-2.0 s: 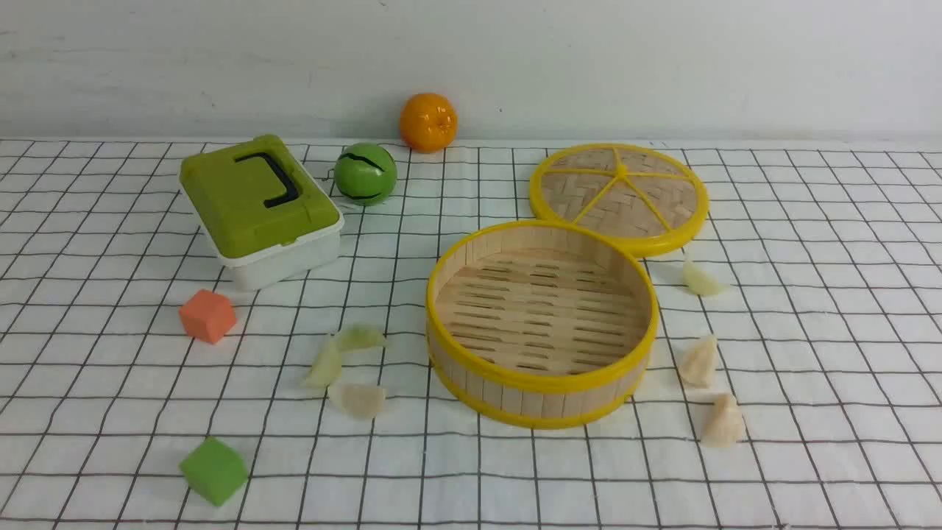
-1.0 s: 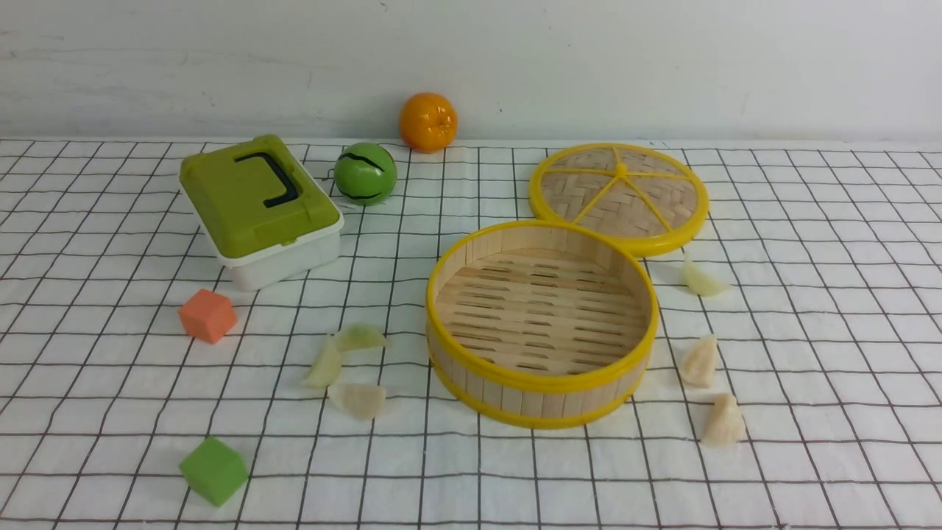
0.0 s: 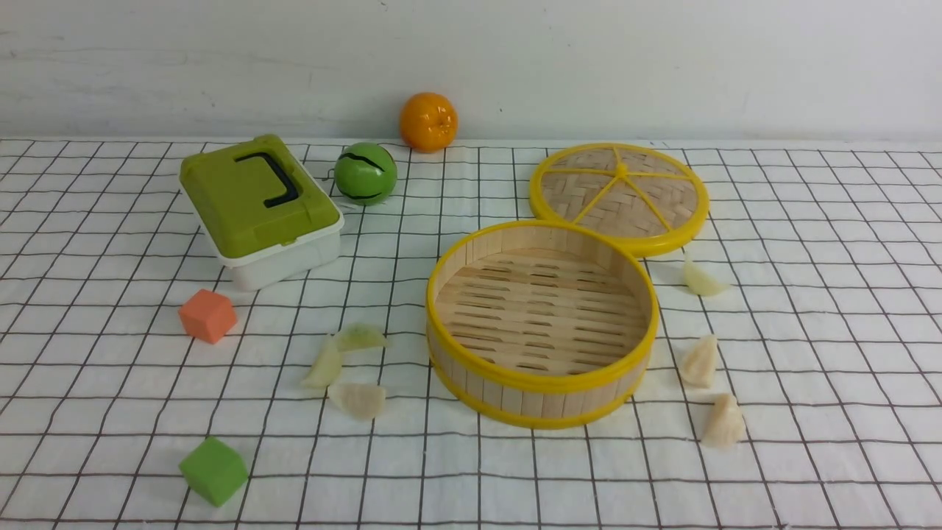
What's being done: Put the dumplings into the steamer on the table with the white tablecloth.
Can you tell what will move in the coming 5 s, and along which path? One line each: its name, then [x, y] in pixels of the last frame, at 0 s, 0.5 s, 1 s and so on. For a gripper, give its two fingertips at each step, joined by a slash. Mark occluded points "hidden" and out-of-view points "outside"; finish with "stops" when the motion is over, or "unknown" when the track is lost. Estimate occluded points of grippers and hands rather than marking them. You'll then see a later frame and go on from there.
pale green dumpling: [324, 365] [324, 365] [324, 365] [324, 365] [323, 365] [321, 367] [319, 364] [324, 361] [330, 313] [336, 266] [411, 239]
cream white dumpling: [358, 399] [358, 399] [358, 399] [358, 399] [357, 396] [353, 383] [378, 396] stops
robot's left gripper: outside outside [33, 225]/[33, 225] [309, 324]/[309, 324] [319, 336]/[336, 337] [307, 364]/[346, 370] [317, 361]/[335, 362] [323, 303]/[323, 303] [315, 356]/[349, 356] [303, 326]/[333, 328] [487, 228]/[517, 227]
robot's right gripper: outside outside outside outside outside outside outside [834, 529]/[841, 527] [832, 525]/[841, 522] stops

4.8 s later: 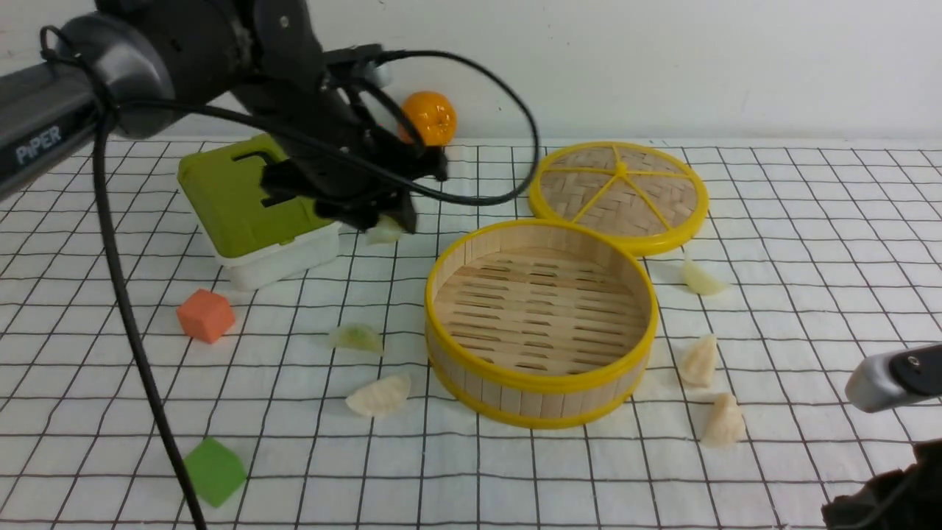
pale green dumpling: [384, 225] [450, 260] [504, 288] stops
pale green dumpling: [359, 339] [359, 339] [359, 339] [359, 339] [359, 339] [364, 340] [364, 326] [383, 234] [527, 276] [555, 300] [560, 302]
robot's left gripper: [386, 224]/[416, 221] [499, 274]/[527, 275] [500, 287]/[527, 287] [477, 168]/[522, 169] [303, 249]/[346, 252] [341, 315]/[363, 341] [364, 335]/[373, 352] [382, 228]/[405, 230] [549, 275]/[573, 277] [552, 289]/[575, 289] [541, 296]/[586, 296]
robot's right gripper: [830, 522]/[842, 518] [829, 520]/[842, 516] [826, 520]/[841, 516] [824, 521]/[839, 517] [817, 520]/[833, 516] [814, 520]/[831, 516] [814, 520]/[831, 516] [813, 519]/[831, 515] [810, 517]/[829, 513] [802, 516]/[823, 513] [801, 517]/[824, 513]

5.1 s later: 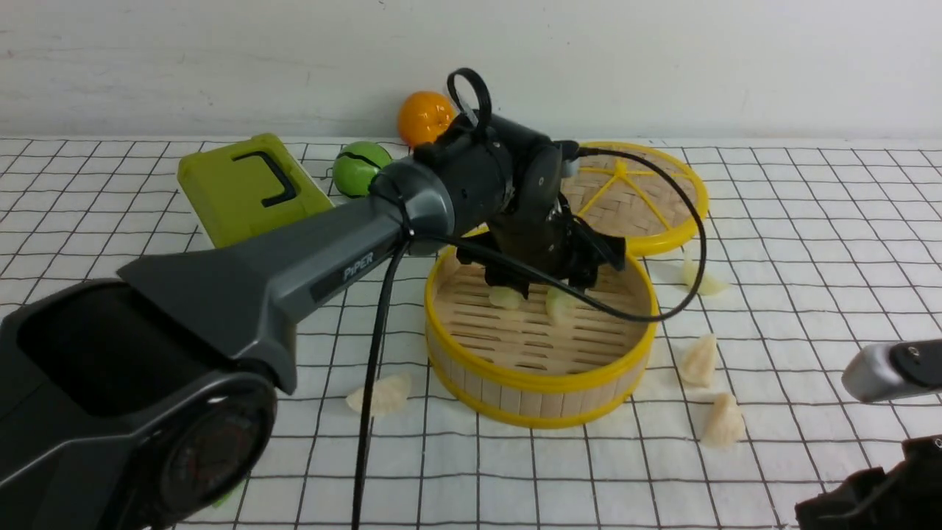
pale green dumpling: [704, 280] hidden hidden [708, 281] [724, 257] [658, 265] [612, 282] [600, 297] stops
robot's left gripper: [540, 281]/[591, 281] [469, 14]/[469, 14] [334, 301]/[334, 301] [243, 363]/[243, 363] [267, 340]/[267, 340] [280, 341]/[280, 341] [284, 330]/[284, 330] [285, 329]/[285, 329] [353, 387]/[359, 387] [361, 358]/[404, 383] [384, 396]/[401, 411]
robot's right gripper: [802, 520]/[824, 515] [796, 381]/[824, 377] [693, 302]/[737, 284] [680, 300]/[713, 279] [699, 296]/[719, 286] [610, 239]/[635, 239] [595, 291]/[622, 291] [582, 303]/[628, 309] [602, 261]/[657, 256] [677, 259]/[716, 247] [675, 292]/[702, 283]

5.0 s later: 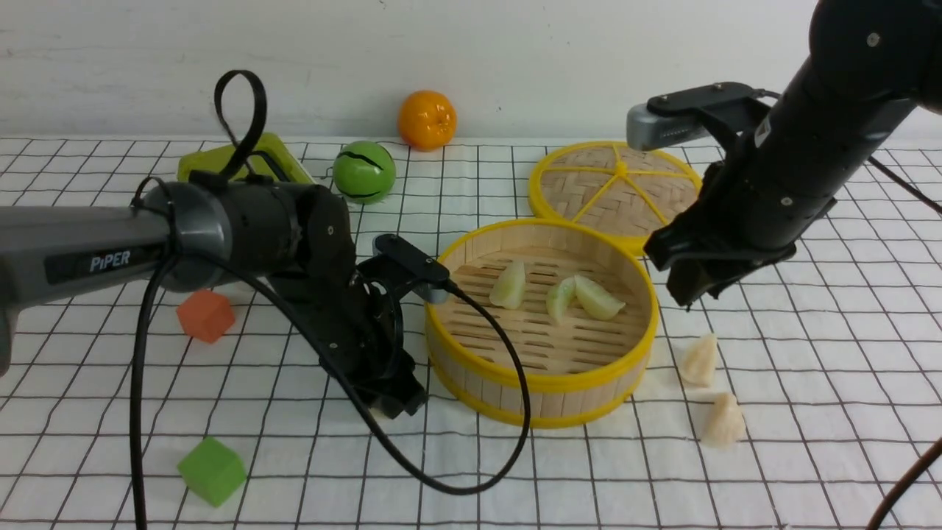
cream white dumpling: [386, 400] [446, 269] [488, 317] [507, 330] stops
cream white dumpling: [699, 362] [699, 362] [699, 362] [699, 362] [699, 362] [699, 362] [699, 362] [699, 362] [703, 365] [703, 346] [615, 283]
robot's left gripper: [384, 396]/[401, 411] [438, 267]/[464, 270] [488, 323]/[513, 326] [473, 323]/[520, 331] [393, 178]/[394, 179] [100, 273]/[100, 273] [67, 257]/[67, 257] [87, 254]/[87, 254] [98, 247]/[98, 247] [95, 255]/[95, 255] [54, 338]/[54, 338]
robot's right gripper: [675, 292]/[702, 283] [671, 271]/[698, 261] [703, 264]/[731, 256] [668, 283]/[694, 276] [633, 261]/[633, 261] [607, 279]/[607, 278] [573, 306]/[575, 305] [694, 274]/[704, 274] [684, 342]/[725, 347] [708, 335]/[731, 338] [568, 270]/[590, 268]

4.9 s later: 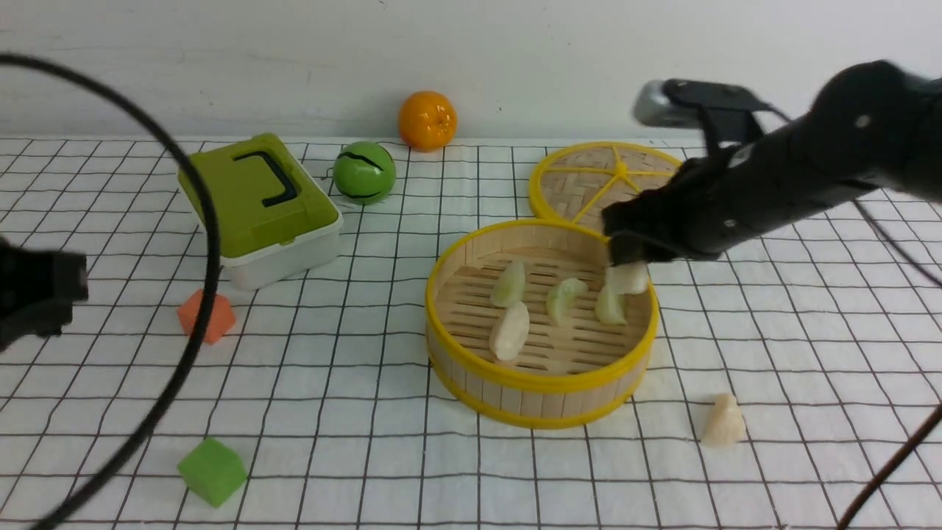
cream white dumpling: [627, 272] [566, 326] [540, 343] stops
cream white dumpling: [723, 421] [723, 421] [723, 421] [723, 421] [724, 426] [733, 412] [620, 343] [581, 341] stops
robot's left gripper: [54, 289]/[54, 289] [80, 382]/[80, 382] [86, 368]/[86, 368] [93, 372]/[93, 372] [100, 378]/[100, 378] stops
robot's right gripper: [618, 251]/[640, 250] [526, 326]/[546, 322] [516, 298]/[563, 292] [710, 312]/[760, 313] [702, 408]/[744, 414] [714, 423]/[741, 422] [585, 293]/[610, 289] [562, 334]/[587, 332] [573, 253]/[610, 249] [879, 108]/[879, 108] [874, 457]/[874, 457]

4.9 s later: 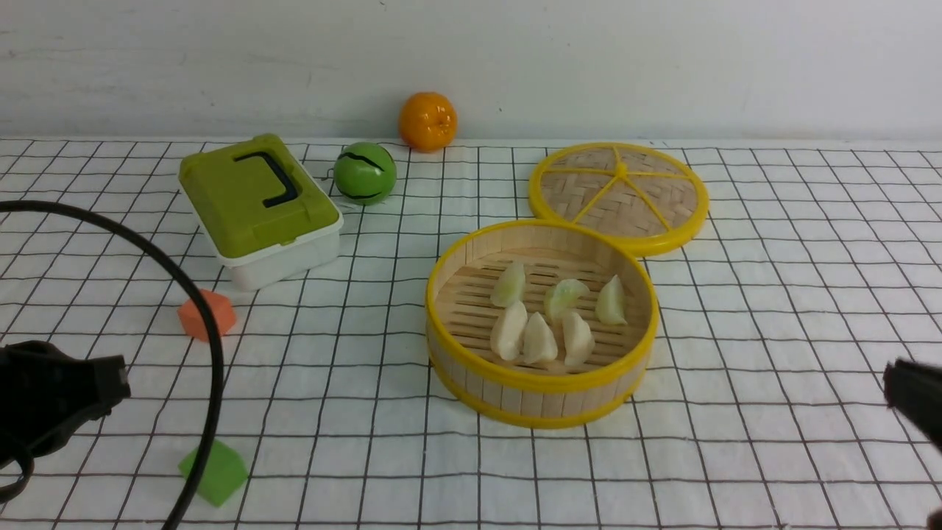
robot's left gripper: [98, 379]/[106, 377] [98, 379]/[106, 377] [97, 384]/[107, 382] [99, 389]/[110, 387] [47, 442]/[60, 439] outside outside stops
robot's right gripper: [891, 365]/[892, 364] outside outside outside outside outside outside stops

